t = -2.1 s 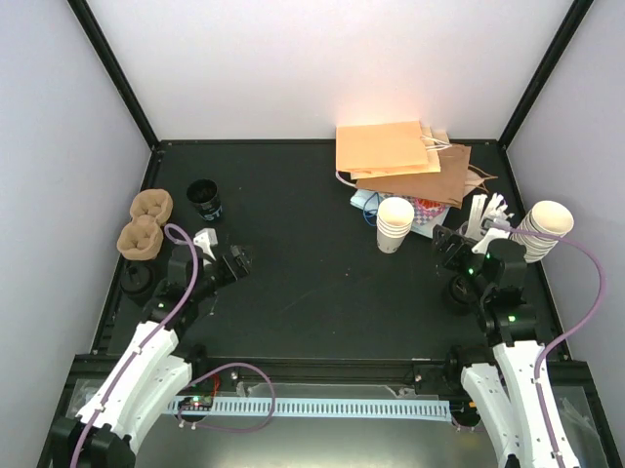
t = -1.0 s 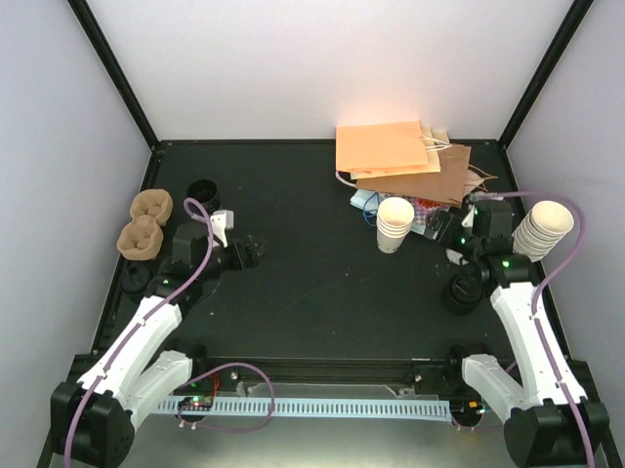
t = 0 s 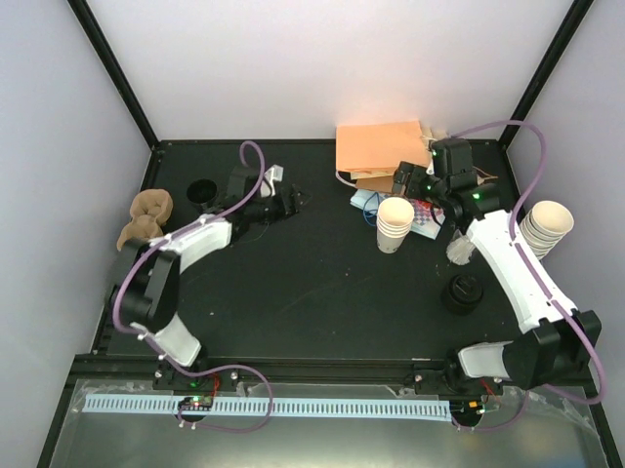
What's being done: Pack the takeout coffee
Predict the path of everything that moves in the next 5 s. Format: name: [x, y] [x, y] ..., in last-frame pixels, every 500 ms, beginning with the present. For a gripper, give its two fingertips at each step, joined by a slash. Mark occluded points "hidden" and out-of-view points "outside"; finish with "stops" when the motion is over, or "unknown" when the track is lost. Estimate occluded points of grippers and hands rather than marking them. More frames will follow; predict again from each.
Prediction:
orange paper bag with white handles: [381, 146] [381, 146] [381, 146] [381, 146] [381, 146] [376, 150] [355, 117] [320, 125] [281, 96] [296, 150] [306, 187]
robot's left gripper: [296, 208]/[314, 198] [300, 196]/[313, 183] [306, 184]/[316, 174] [333, 172]/[338, 164] [342, 169]/[343, 166] [336, 169]/[336, 169] [315, 133]/[315, 133] [284, 151]/[284, 151] [245, 130]/[245, 129] [249, 201]/[249, 201] [253, 240]/[253, 240]
robot's right gripper: [395, 174]/[431, 185] [404, 179]/[441, 189] [402, 180]/[439, 189] [403, 181]/[440, 190] [403, 181]/[440, 190] [403, 183]/[441, 191] [408, 182]/[447, 190] [409, 190]/[447, 197] [395, 193]/[431, 198] [383, 193]/[407, 192] [385, 203]/[402, 199]

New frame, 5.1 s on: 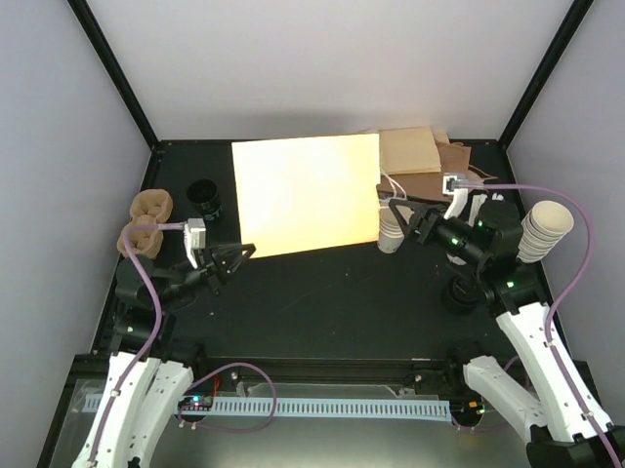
orange paper bag with white handles: [308, 194] [316, 203] [317, 206] [321, 210] [339, 228] [358, 245] [372, 261] [367, 268] [363, 273] [358, 275] [343, 274]
robot's left gripper: [253, 245]/[253, 245] [252, 253]/[252, 253] [252, 255]/[252, 255] [251, 250]/[252, 250] [256, 236]/[256, 237] [230, 243]/[251, 252] [240, 255]/[256, 259] [271, 255]/[279, 251] [318, 243]/[325, 232] [328, 240]/[330, 225] [332, 235]/[332, 234]
robot's right gripper: [390, 202]/[407, 200] [402, 195]/[418, 200] [406, 203]/[410, 205] [410, 205]/[411, 205] [407, 186]/[407, 186] [398, 199]/[399, 200] [363, 218]/[363, 218] [361, 229]/[361, 229] [352, 238]/[352, 238] [341, 246]/[341, 246] [332, 252]/[333, 252]

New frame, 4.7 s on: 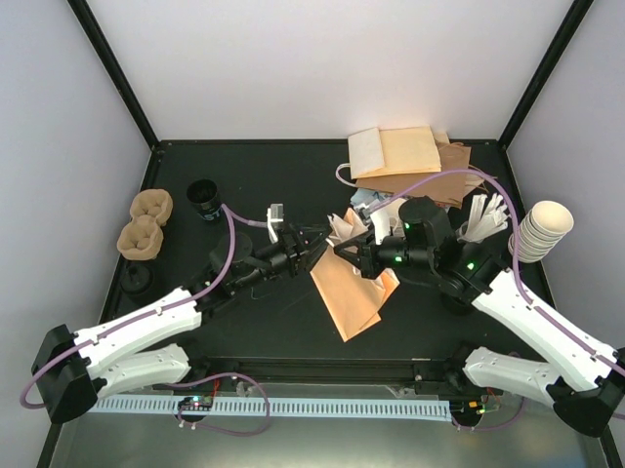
orange paper bag with white handles: [355, 275] [332, 274] [329, 271] [327, 257] [335, 253] [330, 244] [335, 236] [337, 233] [338, 230] [337, 225] [337, 225]
robot's left gripper: [329, 238]/[331, 228] [327, 234]/[327, 234] [328, 237]/[328, 237] [338, 227]/[338, 227] [340, 225]/[340, 225] [336, 221]/[337, 221] [307, 233]/[313, 237] [315, 254]/[329, 259] [328, 246]/[351, 250] [318, 264]/[340, 270] [330, 250]/[359, 257]
robot's right gripper: [335, 250]/[335, 250] [336, 253]/[342, 248] [358, 237]/[368, 230] [354, 247]/[365, 239] [352, 245]/[365, 238] [344, 239]/[347, 238] [355, 222]/[355, 222] [354, 220]/[354, 220] [354, 221]/[354, 221] [354, 217]/[354, 217] [353, 215]/[353, 215]

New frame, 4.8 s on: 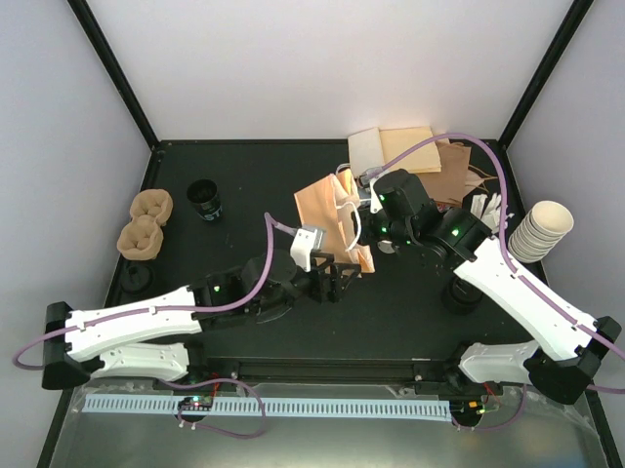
orange paper bag with white handles: [335, 223] [341, 227] [343, 229] [334, 234] [334, 243] [343, 254] [351, 255] [335, 235] [338, 240] [332, 244] [319, 233]
robot's left gripper: [332, 256]/[359, 266] [323, 237]/[348, 239] [315, 239]/[325, 240] [299, 240]/[299, 240] [281, 245]/[281, 245] [306, 244]/[306, 244] [323, 236]/[323, 236] [312, 234]/[312, 234] [321, 245]/[322, 245] [316, 244]/[316, 245] [295, 225]/[296, 225]
robot's right gripper: [353, 215]/[353, 215] [354, 219]/[354, 219] [357, 217]/[359, 217] [340, 222]/[360, 217] [342, 226]/[370, 214] [308, 218]/[340, 215] [315, 190]/[353, 199] [308, 195]/[342, 194] [324, 169]/[359, 184] [323, 187]/[357, 207] [319, 205]/[354, 221]

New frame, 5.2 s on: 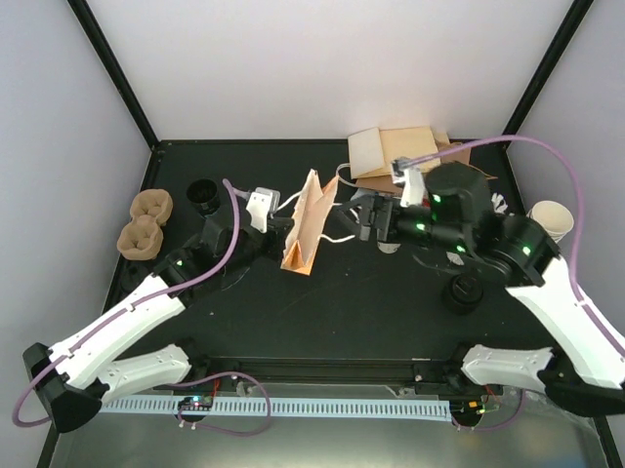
orange paper bag with white handles: [310, 222] [307, 222] [305, 221] [305, 220] [308, 222] [308, 222] [308, 225] [308, 230] [309, 234] [276, 226] [280, 224]
robot's left gripper: [291, 221]/[292, 221] [277, 221]/[278, 221] [274, 224]/[274, 224] [275, 224]/[275, 224] [276, 224]/[276, 225] [275, 225]/[275, 225] [260, 221]/[260, 221] [245, 222]/[245, 222] [243, 225]/[243, 225] [245, 223]/[245, 223] [239, 217]/[239, 217]
robot's right gripper: [337, 209]/[369, 214] [364, 248]/[387, 247] [340, 259]/[353, 258] [330, 248]/[338, 248] [336, 238]/[343, 239] [341, 237]/[341, 237] [355, 240]/[355, 240] [366, 253]/[366, 253] [369, 256]/[369, 256] [371, 263]/[377, 264] [369, 240]/[382, 240]

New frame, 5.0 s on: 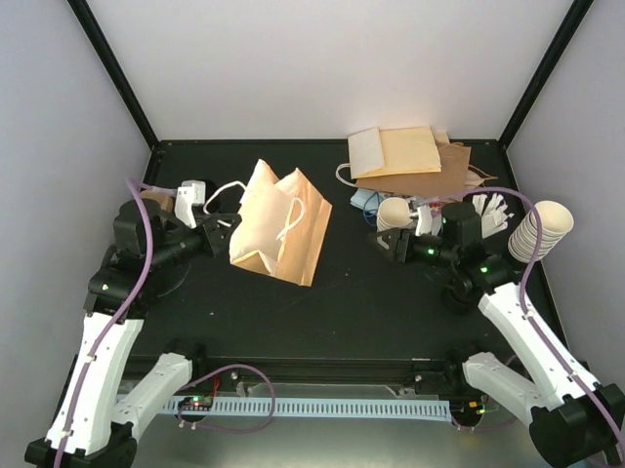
orange paper bag with white handles: [280, 224] [280, 234] [302, 225] [312, 225] stops
brown pulp cup carrier: [145, 224] [145, 224] [145, 224] [145, 224] [145, 224] [145, 224] [145, 224] [151, 223] [160, 222] [157, 223] [155, 225]
robot's left gripper: [239, 217]/[240, 217] [255, 221]/[255, 221] [258, 211]/[270, 199] [192, 211]/[222, 200] [150, 226]/[180, 215] [142, 235]/[161, 226] [150, 239]/[160, 235] [149, 240]/[161, 235] [171, 238]/[180, 233] [171, 239]/[181, 235] [164, 236]/[172, 233]
robot's right gripper: [369, 237]/[382, 237] [374, 231]/[393, 230] [377, 221]/[400, 219] [383, 220]/[408, 217] [387, 236]/[410, 232] [384, 251]/[405, 245] [381, 254]/[400, 247] stops

